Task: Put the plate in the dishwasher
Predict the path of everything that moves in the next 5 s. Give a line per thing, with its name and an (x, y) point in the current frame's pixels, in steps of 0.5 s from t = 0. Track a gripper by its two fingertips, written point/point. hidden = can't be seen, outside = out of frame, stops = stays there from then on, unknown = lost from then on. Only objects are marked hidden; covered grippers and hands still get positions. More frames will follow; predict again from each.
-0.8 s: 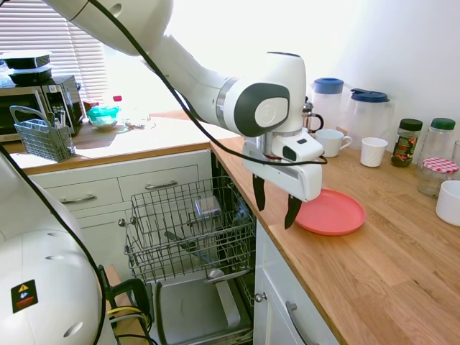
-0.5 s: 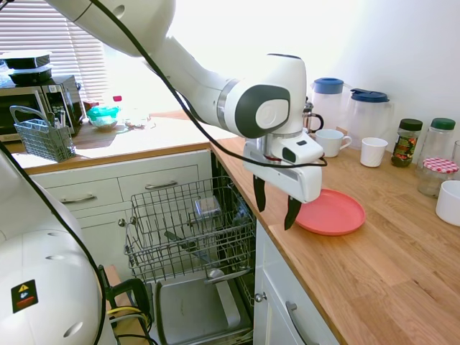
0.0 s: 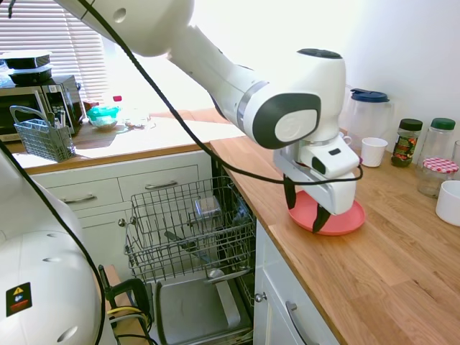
pink plastic plate: (327, 211) (326, 211) (324, 209) (323, 206) (316, 197) (308, 186) (276, 185) (233, 190) (190, 195) (173, 206) (172, 214)
robot gripper: (291, 209)/(315, 233) (307, 208)/(327, 234) (317, 212)/(331, 233) (323, 219)/(330, 232) (325, 209)/(329, 218) (325, 190)/(329, 197) (294, 182)/(295, 187) (246, 178)/(246, 182) (198, 174)/(196, 177) (175, 182)/(173, 184) (171, 192)/(169, 193)

